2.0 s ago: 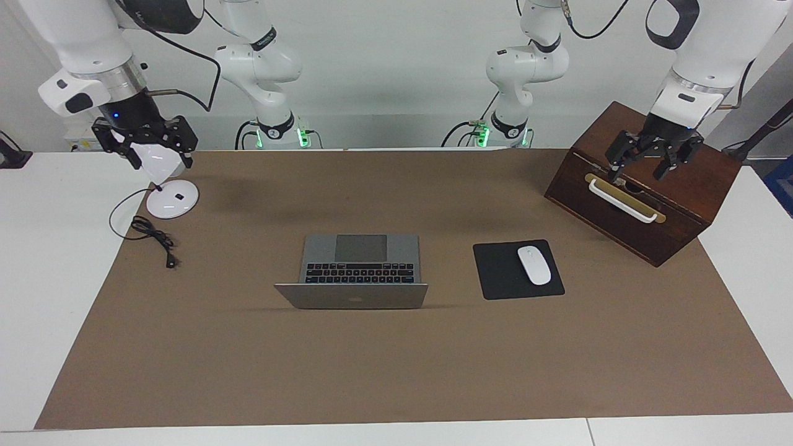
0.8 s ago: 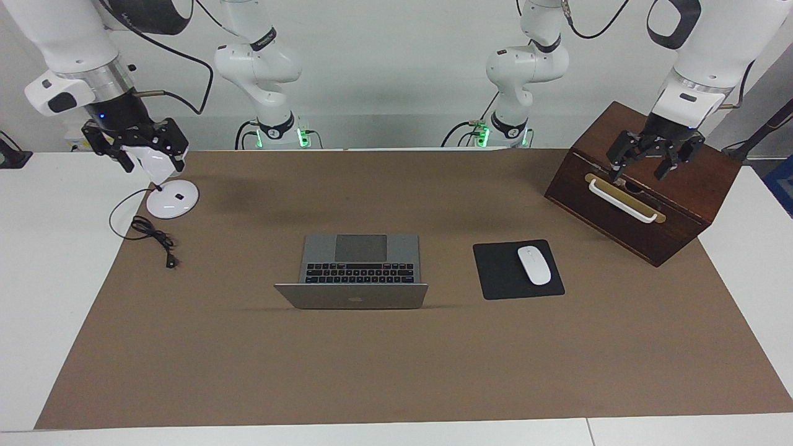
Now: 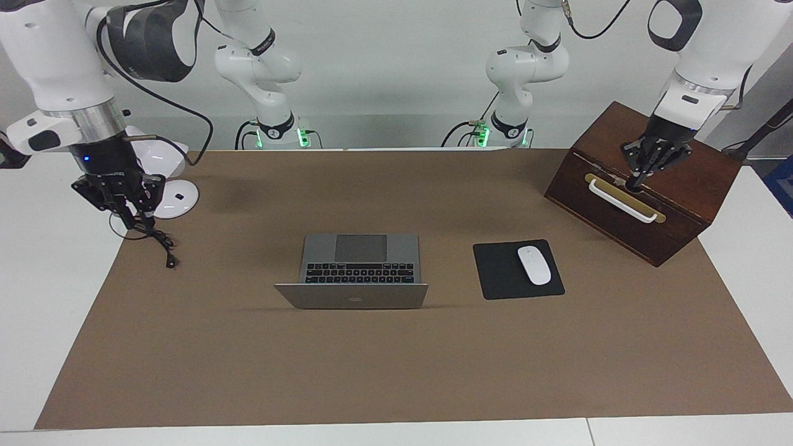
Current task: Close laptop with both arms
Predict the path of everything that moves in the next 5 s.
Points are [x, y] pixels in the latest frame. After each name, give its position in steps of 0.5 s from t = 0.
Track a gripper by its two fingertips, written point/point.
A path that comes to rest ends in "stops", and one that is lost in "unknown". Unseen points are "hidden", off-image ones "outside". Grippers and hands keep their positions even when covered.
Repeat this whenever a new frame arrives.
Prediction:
robot's left gripper: [636, 182]/[637, 182] [641, 185]/[641, 185] [630, 198]/[630, 198] [567, 205]/[568, 205] [508, 208]/[508, 208] [466, 215]/[466, 215] [433, 235]/[434, 235] [421, 246]/[422, 246] [415, 247]/[415, 247] stops
robot's right gripper: [132, 227]/[151, 226] [162, 262]/[162, 262] [208, 296]/[209, 296] [273, 308]/[273, 308] [334, 309]/[334, 309] [335, 315]/[336, 315] [330, 317]/[331, 317] [329, 320]/[329, 320] [326, 328]/[326, 328] [331, 334]/[331, 334] [339, 330]/[340, 330]

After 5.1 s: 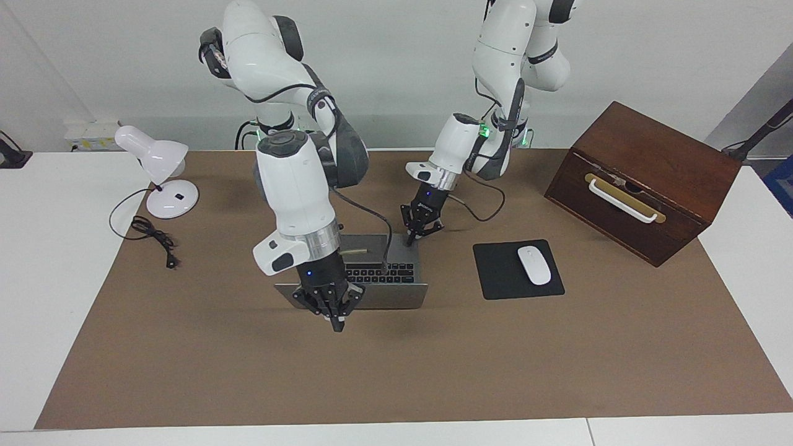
robot's right gripper: [339, 329]/[340, 329] [345, 320]/[345, 320] [350, 313]/[350, 313] [352, 308]/[352, 308] [353, 293]/[353, 293] [338, 282]/[338, 282] [337, 275]/[338, 275] [330, 270]/[330, 270] [335, 259]/[335, 259] [338, 243]/[338, 243] [333, 230]/[334, 230]

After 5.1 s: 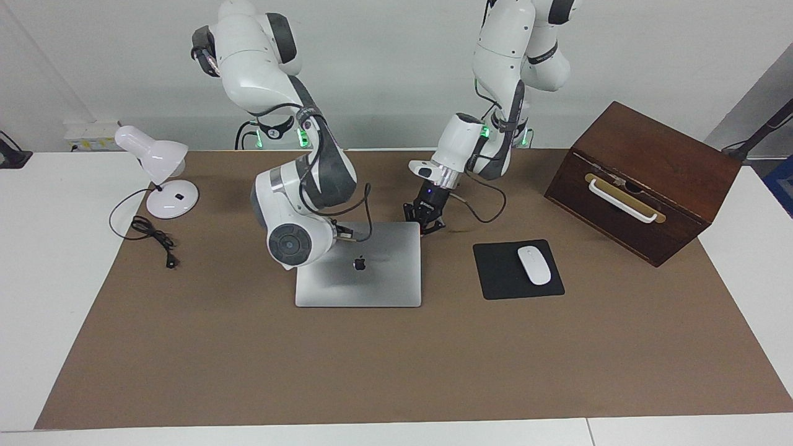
robot's left gripper: [411, 245]/[411, 245] [411, 245]/[411, 245] [411, 245]/[412, 245] [411, 245]/[412, 245] [411, 245]/[412, 245] [417, 245]/[418, 245] [443, 229]/[443, 229] [478, 193]/[479, 193] [516, 182]/[535, 186] [580, 170]/[620, 172] [621, 165]/[664, 165]
robot's right gripper: [333, 229]/[333, 229] [333, 228]/[333, 228] [335, 229]/[335, 229] [330, 231]/[331, 231] [289, 268]/[292, 269] [230, 286]/[261, 294] [216, 290]/[257, 298] [209, 291]/[253, 295] [168, 220]/[219, 225] [173, 212]/[220, 216] [167, 196]/[215, 199]

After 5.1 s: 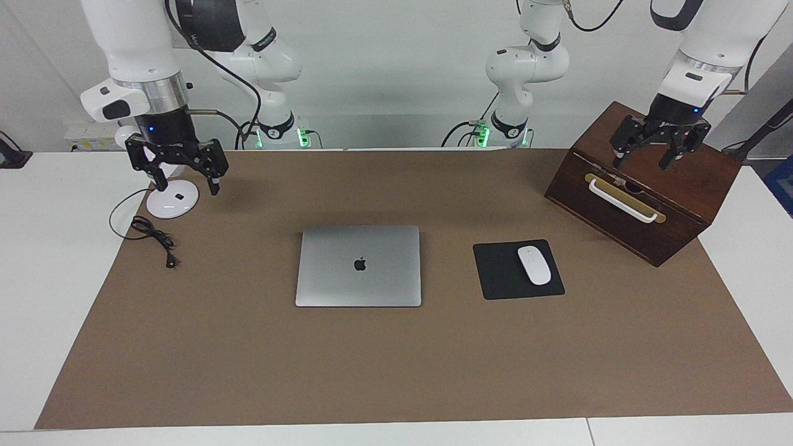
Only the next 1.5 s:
robot's right gripper: [166, 189]/[214, 192] [166, 177]/[214, 181] [173, 167]/[221, 170] [179, 167]/[225, 168]

